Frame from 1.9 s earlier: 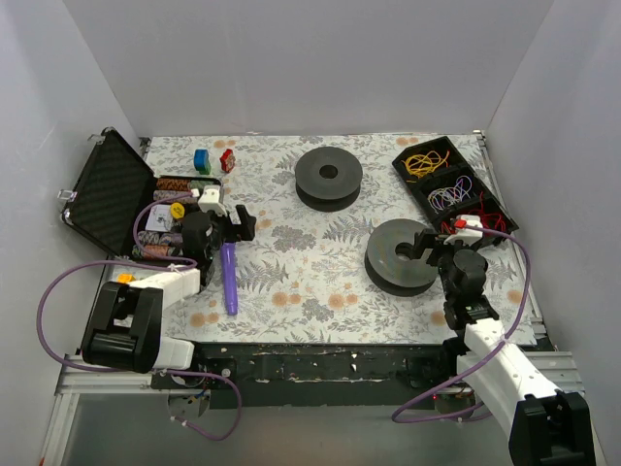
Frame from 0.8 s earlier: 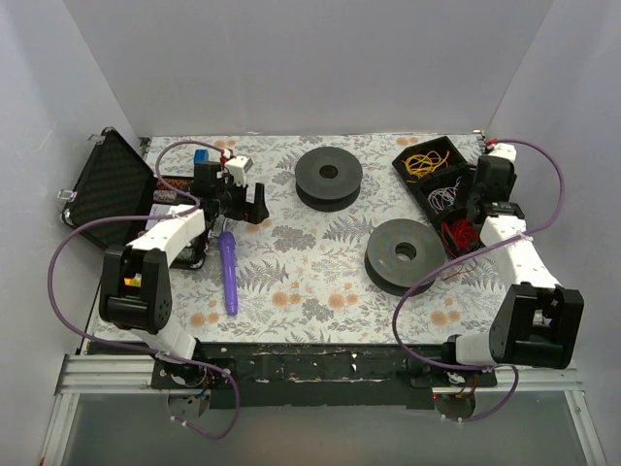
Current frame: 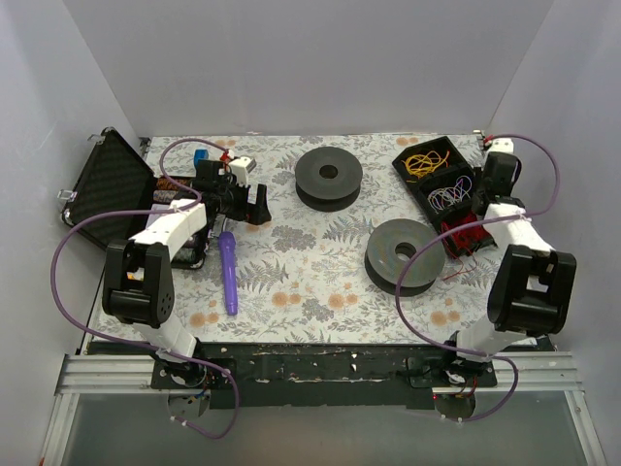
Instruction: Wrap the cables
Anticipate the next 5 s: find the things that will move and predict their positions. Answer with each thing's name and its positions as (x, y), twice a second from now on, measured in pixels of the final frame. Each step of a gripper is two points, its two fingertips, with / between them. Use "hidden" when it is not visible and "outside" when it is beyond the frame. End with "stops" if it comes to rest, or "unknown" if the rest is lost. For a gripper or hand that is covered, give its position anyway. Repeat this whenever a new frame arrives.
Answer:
thin red wire: (470, 229) (485, 206) (442, 190) (405, 197) (406, 201) (369, 152) (351, 142) (341, 118) (321, 103) (341, 105) (288, 139)
robot's left gripper: (245, 211)/(271, 218) (253, 190)/(278, 202) (346, 153)/(360, 180) (401, 167)/(414, 188) (399, 154)/(400, 154) (337, 68)/(339, 69) (327, 69)/(328, 70) (220, 11)/(223, 12) (111, 3)/(113, 3) (141, 32)/(143, 32) (158, 59)/(160, 59)
robot's right gripper: (490, 191)/(490, 191) (549, 91)/(549, 91) (467, 86)/(467, 86) (413, 115)/(413, 115) (410, 122)/(413, 120) (384, 197)/(404, 188) (363, 198)/(369, 191) (441, 187)/(441, 187) (474, 187)/(474, 187) (525, 106)/(525, 106) (410, 105)/(410, 105)

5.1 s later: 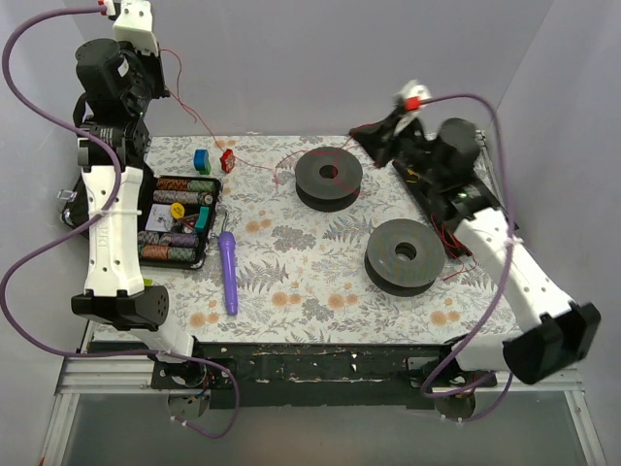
thin red wire: (267, 150) (223, 188) (234, 213) (236, 217) (244, 223) (251, 227) (254, 231) (260, 238) (266, 245) stops
dark grey spool: (403, 256) (403, 256) (403, 256) (403, 256) (403, 256) (403, 256) (386, 250) (350, 243) (321, 251) stops
robot's left gripper: (155, 61)/(157, 61) (154, 66)/(156, 67) (158, 75)/(160, 75) (165, 82)/(167, 82) (199, 111)/(201, 111) (214, 119)/(215, 119) (220, 124)/(222, 124) (256, 160)/(257, 160) (280, 184)/(281, 185) (286, 183)/(287, 183) (288, 180)/(289, 180)
robot's right gripper: (350, 131)/(350, 131) (268, 236)/(271, 231) (287, 244)/(303, 220) (335, 233)/(357, 217) (402, 251)/(426, 257) (425, 262)/(442, 277) (418, 260)/(418, 260) (367, 246)/(367, 246) (337, 260)/(337, 260) (335, 263)/(338, 250) (332, 262)/(338, 238)

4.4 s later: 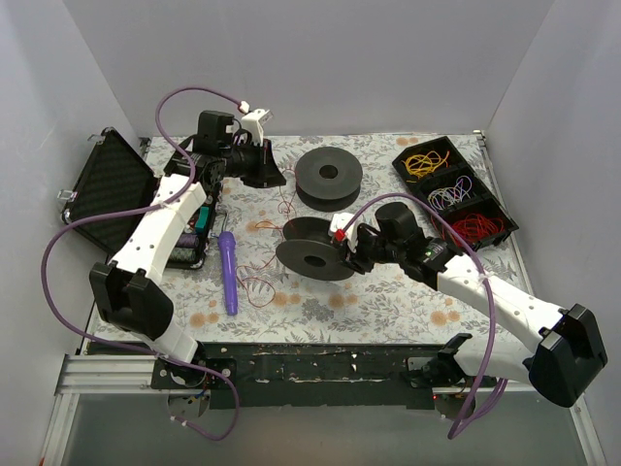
thin red wire: (268, 245) (268, 244) (269, 244) (269, 243) (272, 242) (279, 237) (283, 231) (282, 227) (275, 223) (270, 242) (269, 253)
robot's left gripper: (286, 181)/(287, 182) (288, 180)/(289, 180) (288, 178)/(290, 178) (288, 178)/(290, 178) (260, 177)/(282, 181) (256, 168)/(277, 182) (274, 192)/(290, 211) (312, 186)/(320, 201) (258, 177)/(259, 178) (219, 219)/(220, 220) (220, 201)/(239, 222)
robot's right gripper: (335, 262)/(338, 251) (333, 264)/(339, 242) (311, 235)/(318, 216) (295, 223)/(296, 223) (306, 206)/(306, 206) (319, 203)/(319, 203) (321, 180)/(321, 180) (320, 172)/(320, 172) (354, 168)/(354, 168) (347, 219)/(347, 219) (349, 236)/(349, 236)

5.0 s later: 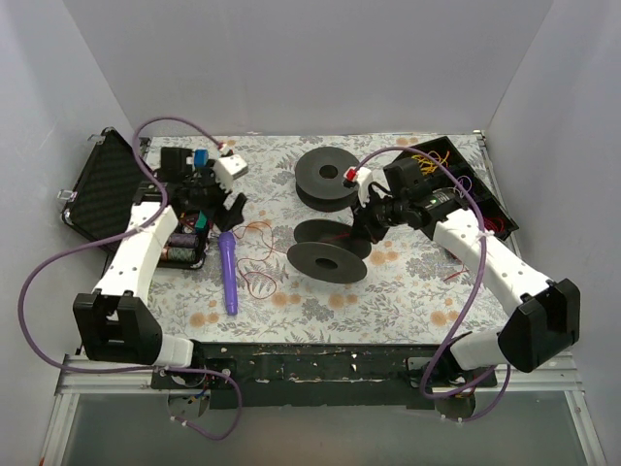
thin red wire: (269, 253) (269, 254) (269, 255) (269, 255) (269, 255) (269, 254) (268, 247) (267, 239) (268, 226) (266, 216) (271, 212)
dark grey spool: (329, 250) (330, 250) (331, 250) (333, 249) (333, 246) (334, 244) (332, 206) (330, 168) (325, 119) (306, 89) (298, 83)
robot's left gripper: (226, 198)/(245, 220) (325, 193)/(333, 223) (326, 213)/(332, 238) (326, 224)/(331, 239) (329, 230)/(329, 231) (327, 225)/(333, 238) (333, 228)/(334, 229) (325, 204)/(326, 205) (306, 95)/(308, 96) (278, 65)/(281, 66) (274, 62)/(276, 64)
robot's right gripper: (349, 236)/(349, 236) (345, 240)/(345, 240) (338, 232)/(338, 232) (334, 230)/(334, 230) (334, 227)/(334, 227) (334, 228)/(334, 228) (337, 225)/(338, 224) (358, 206)/(380, 190) (346, 226)/(363, 206) (284, 225)/(299, 207) (278, 247)/(287, 235)

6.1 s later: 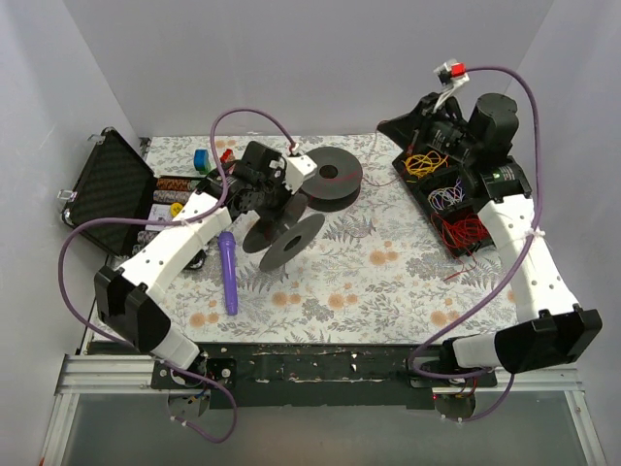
thin red wire: (349, 188) (331, 225) (283, 242) (314, 229) (313, 237) (313, 246) (271, 221) (297, 172) (296, 198) (301, 185) (308, 192)
dark grey spool: (283, 231) (297, 192) (282, 108) (286, 94) (288, 137) (291, 181) (296, 130) (297, 94) (307, 92) (301, 122) (288, 184)
robot's left gripper: (281, 212)/(282, 214) (289, 175)/(291, 176) (264, 93)/(266, 94) (267, 81)/(268, 82) (274, 191)/(275, 192) (284, 182)/(286, 183) (280, 118)/(282, 118) (273, 77)/(275, 78) (284, 73)/(286, 74) (282, 71)/(284, 72) (281, 159)/(283, 160)
robot's right gripper: (378, 126)/(378, 126) (298, 172)/(298, 172) (273, 274)/(273, 274) (320, 230)/(320, 230) (356, 181)/(356, 181) (303, 206)/(303, 206) (279, 237)/(283, 227) (319, 241)/(332, 220) (305, 261)/(310, 234) (293, 239)/(293, 239) (360, 191)/(360, 191)

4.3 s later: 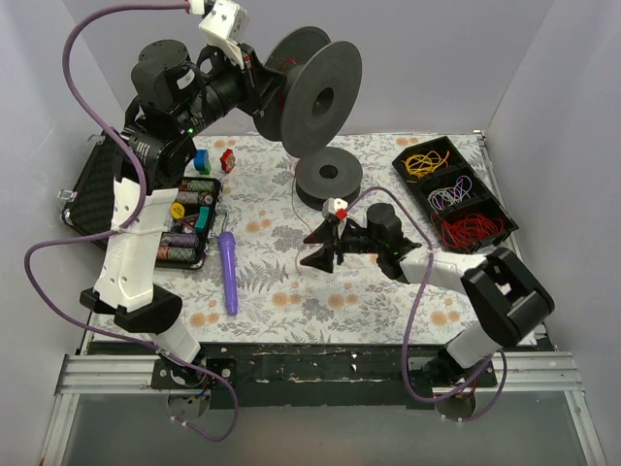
thin red wire: (297, 182) (305, 189) (312, 196) (306, 188) (294, 178) (285, 170) (292, 153) (297, 141) (302, 143) (307, 168) (297, 191)
dark grey spool: (308, 92) (294, 154) (281, 215) (289, 185) (299, 136) (307, 109) (312, 111) (316, 111) (311, 118) (295, 169) (288, 206)
robot's left gripper: (284, 73)/(286, 74) (281, 89)/(283, 90) (279, 203)/(280, 204) (287, 162)/(289, 163) (281, 105)/(283, 105) (290, 94)/(292, 95) (290, 86)/(292, 87) (293, 90)/(295, 91) (292, 90)/(293, 91) (286, 167)/(288, 169) (285, 188)/(286, 189)
robot's right gripper: (300, 260)/(303, 241) (324, 219)/(324, 219) (360, 169)/(360, 169) (281, 217)/(281, 217) (283, 244)/(290, 231) (319, 232)/(329, 211) (309, 228)/(317, 203) (296, 220)/(298, 203) (299, 229)/(299, 229) (357, 197)/(357, 197) (298, 193)/(298, 193)

